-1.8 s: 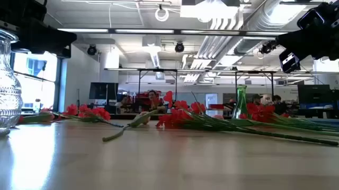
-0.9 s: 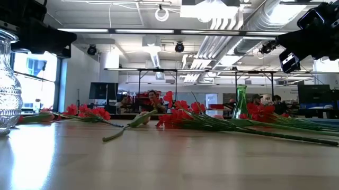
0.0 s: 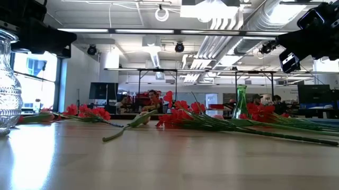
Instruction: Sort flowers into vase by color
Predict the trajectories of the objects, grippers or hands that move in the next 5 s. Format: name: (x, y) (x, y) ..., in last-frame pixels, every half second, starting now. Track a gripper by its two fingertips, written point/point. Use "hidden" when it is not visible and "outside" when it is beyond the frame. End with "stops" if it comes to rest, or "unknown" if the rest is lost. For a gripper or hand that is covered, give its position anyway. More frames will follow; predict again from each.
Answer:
red flower bunch: (281, 118) (281, 118) (281, 118) (281, 118) (281, 118) (281, 118) (281, 118) (281, 118) (278, 117) (269, 116) (265, 116)
robot's left gripper: (77, 38)/(77, 38) (77, 38)/(77, 38) (85, 40)/(85, 40) (85, 40)/(84, 40) (84, 41)/(84, 41) (88, 45)/(88, 45) (88, 45)/(88, 45) (88, 46)/(88, 46) (85, 51)/(85, 51) (86, 53)/(86, 53) (87, 45)/(87, 45)
robot's right gripper: (277, 42)/(277, 42) (277, 42)/(277, 42) (276, 42)/(276, 42) (275, 35)/(275, 35) (273, 62)/(273, 62) (278, 81)/(276, 85) (275, 77)/(276, 82) (304, 112)/(313, 112) (322, 132)/(328, 130) (306, 128)/(309, 128) (295, 120)/(304, 121)

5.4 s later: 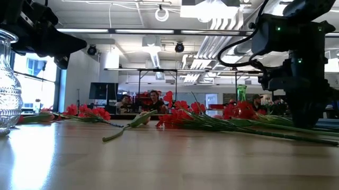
red flower bunch: (265, 116) (244, 94) (249, 69) (254, 44) (257, 25) (253, 35) (255, 44) (255, 50) (255, 56) stops
red flower bunch: (215, 122) (210, 122) stops
pink tulip: (261, 125) (246, 124) stops
robot's left gripper: (87, 45)/(87, 45) (86, 49)/(86, 49) (86, 49)/(86, 49) (85, 49)/(85, 49) (86, 46)/(86, 46) (86, 46)/(86, 46) (86, 46)/(86, 46) (86, 46)/(86, 46) (86, 46)/(86, 46) (86, 48)/(86, 48) (99, 36)/(99, 36)
robot's right gripper: (304, 137)/(310, 136) (262, 101)/(262, 101) (205, 41)/(205, 41) (225, 30)/(225, 30) (251, 42)/(251, 42) (246, 51)/(246, 51) (237, 60)/(245, 64) (238, 54)/(249, 57) (273, 50)/(286, 56) (290, 36)/(298, 51) (259, 50)/(255, 58)

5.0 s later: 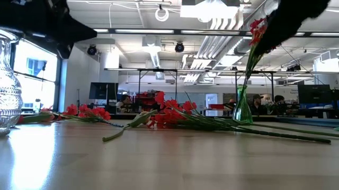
pale pink tulip: (134, 123) (134, 123) (134, 123) (134, 123) (129, 123) (135, 105) hidden (4, 6) (6, 5) (15, 12) (15, 19)
robot's left gripper: (99, 36)/(99, 36) (75, 69)/(75, 69) (116, 85)/(117, 84) (130, 109)/(134, 107) (127, 127)/(131, 126) (130, 113)/(130, 113) (132, 2)/(132, 2) outside outside outside outside
robot's right gripper: (259, 50)/(255, 58) (273, 104)/(273, 94) (232, 72)/(243, 69) (230, 70)/(242, 68) (230, 72)/(242, 70) (230, 74)/(241, 71) (230, 73)/(241, 71) (228, 70)/(240, 69) (225, 66)/(238, 67) stops

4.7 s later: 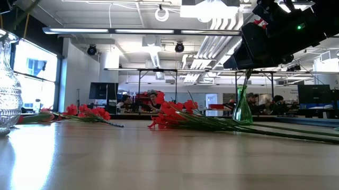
pale pink tulip: (20, 17) (12, 21) (6, 24) (6, 26) (5, 27) (3, 29) stops
red flower bunch: (211, 122) (211, 122) (211, 122) (211, 122) (211, 122) (211, 122) (201, 122) (192, 122) (239, 26) (212, 6) (200, 5)
robot's left gripper: outside outside outside outside (65, 22)/(65, 19) (64, 33)/(64, 30) (66, 30)/(67, 27) (66, 30)/(67, 27) (70, 26)/(70, 23) (85, 8)/(85, 8) (122, 9)/(121, 9)
robot's right gripper: (224, 65)/(237, 67) (224, 66)/(237, 68) (260, 99)/(254, 108) (253, 81)/(254, 92) (250, 125)/(252, 124) (238, 94)/(239, 101) (213, 128)/(215, 126) (228, 136)/(228, 136) outside outside outside

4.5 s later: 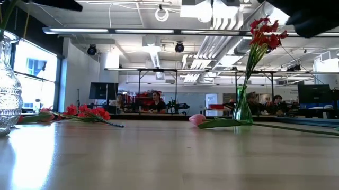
red flower bunch: (212, 6) (200, 5) (189, 4) (180, 3) (181, 4) (167, 8) (164, 8) (161, 9) (192, 12) (239, 18) (238, 31)
robot's left gripper: (85, 8)/(85, 8) (122, 9)/(121, 9) outside outside outside (177, 2)/(177, 1) outside outside (165, 30)/(167, 28) (163, 36)/(165, 35) (162, 39)/(164, 37)
robot's right gripper: outside outside outside outside outside outside outside outside outside (241, 39)/(241, 39) (238, 51)/(238, 51)

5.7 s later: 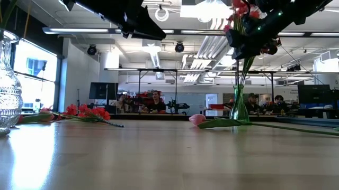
red flower bunch: (239, 41) (236, 50) (233, 58) (231, 63) stops
pink tulip: (246, 124) (246, 124) (246, 124) (246, 124) (246, 124) (230, 100) (192, 40) (161, 14) (147, 11) (133, 11) (105, 12)
robot's left gripper: (162, 39)/(165, 37) (162, 39)/(165, 37) (162, 41)/(164, 39) (157, 43)/(158, 42) (103, 41)/(101, 37) (93, 64)/(93, 63) (117, 48)/(116, 46) (139, 6)/(137, 1) outside outside outside
robot's right gripper: (232, 58)/(235, 59) (237, 64)/(247, 66) (250, 65)/(258, 70) (241, 79)/(244, 89) (240, 126)/(241, 125) (228, 119)/(228, 118) (178, 26)/(178, 27) outside outside outside (150, 22)/(158, 24)

